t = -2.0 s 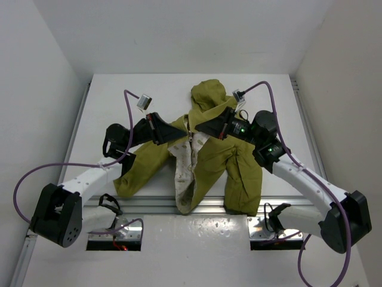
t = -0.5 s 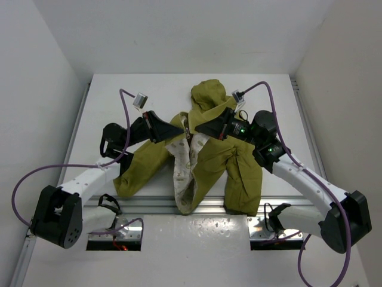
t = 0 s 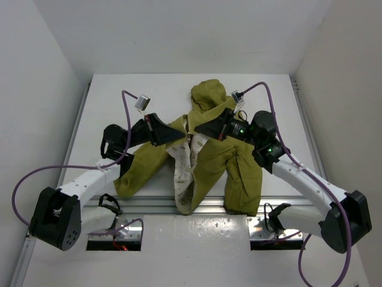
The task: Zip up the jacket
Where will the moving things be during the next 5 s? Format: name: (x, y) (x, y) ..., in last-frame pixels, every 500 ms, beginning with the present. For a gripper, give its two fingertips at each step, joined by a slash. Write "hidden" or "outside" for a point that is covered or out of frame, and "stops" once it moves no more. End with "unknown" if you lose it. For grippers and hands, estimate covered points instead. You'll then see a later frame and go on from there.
robot's left gripper: (185, 133)/(185, 133) (185, 134)/(185, 134) (185, 133)/(185, 133) (185, 133)/(185, 133) (186, 132)/(186, 132) (182, 126)/(182, 126) (183, 128)/(183, 128) (185, 131)/(185, 131) (184, 126)/(184, 126) (182, 121)/(182, 121) (178, 116)/(178, 116)
robot's right gripper: (195, 127)/(195, 127) (195, 127)/(195, 127) (195, 127)/(195, 127) (195, 127)/(195, 127) (194, 129)/(194, 129) (194, 132)/(194, 132) (192, 137)/(192, 137) (191, 144)/(191, 143) (197, 139)/(199, 136) (197, 125)/(198, 126) (200, 122)/(201, 125)

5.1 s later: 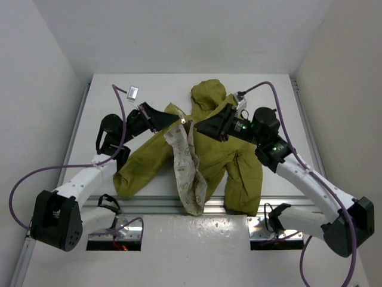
robot's left gripper: (178, 115)/(178, 115) (179, 115)/(179, 115) (180, 116)/(180, 116) (182, 118)/(182, 118) (182, 119)/(182, 119) (183, 119)/(183, 119) (182, 117)/(182, 117) (183, 118)/(183, 118) (182, 116)/(182, 116) (184, 116)/(184, 116) (186, 122)/(186, 122)
robot's right gripper: (196, 124)/(198, 128) (190, 119)/(192, 123) (188, 120)/(190, 124) (189, 121)/(190, 124) (189, 122)/(190, 123) (189, 122)/(190, 123) (190, 118)/(193, 122) (192, 117)/(192, 118) (193, 117)/(193, 117) (194, 121)/(194, 121) (194, 130)/(194, 130)

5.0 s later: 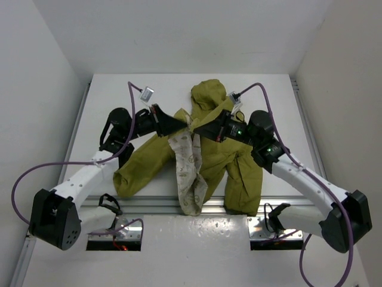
robot's left gripper: (186, 122)/(186, 122) (174, 124)/(183, 136) (182, 135)/(186, 150) (192, 143)/(196, 156) (189, 135)/(194, 146) (193, 139)/(197, 150) (193, 140)/(196, 147) (193, 141)/(196, 146) stops
robot's right gripper: (194, 130)/(194, 130) (201, 138)/(201, 138) stops

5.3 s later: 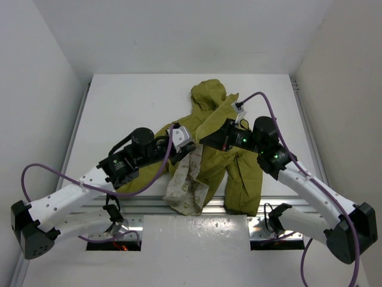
robot's left gripper: (194, 143)/(196, 146) (192, 141)/(194, 144) (193, 143)/(195, 145) (191, 140)/(193, 142) (195, 145)/(195, 146) (194, 144)/(194, 144) (189, 140)/(189, 140) (191, 136)/(191, 136) stops
robot's right gripper: (200, 140)/(200, 140) (200, 140)/(200, 140) (199, 141)/(199, 141) (199, 143)/(199, 143) (199, 143)/(199, 143) (201, 144)/(201, 144) (210, 142)/(213, 142) (191, 149)/(193, 149) (195, 139)/(200, 141) (199, 133)/(201, 134) (198, 135)/(200, 136)

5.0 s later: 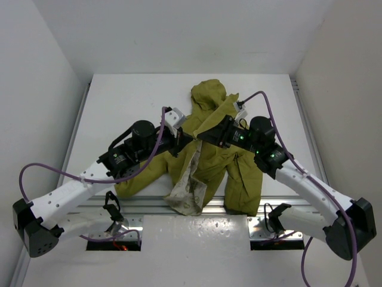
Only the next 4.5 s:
olive green hooded jacket: (199, 150) (199, 150) (199, 150) (198, 150) (189, 152) (182, 151) (181, 150) (179, 145) (176, 139) (176, 141)
robot's left gripper: (193, 137)/(193, 137) (195, 139)/(195, 139) (196, 136)/(196, 136) (184, 126)/(184, 126) (166, 103)/(166, 103) (148, 84)/(148, 84) (143, 79)/(143, 79) (137, 69)/(137, 69) (118, 60)/(138, 66) (115, 70)/(138, 77)
robot's right gripper: (198, 135)/(200, 136) (198, 136)/(198, 136) (210, 146)/(210, 146) (223, 157)/(223, 156) (239, 159)/(239, 159) (249, 160)/(249, 160) (254, 157)/(254, 157) (256, 141)/(257, 141) (256, 122)/(276, 124) (254, 130)/(276, 129)

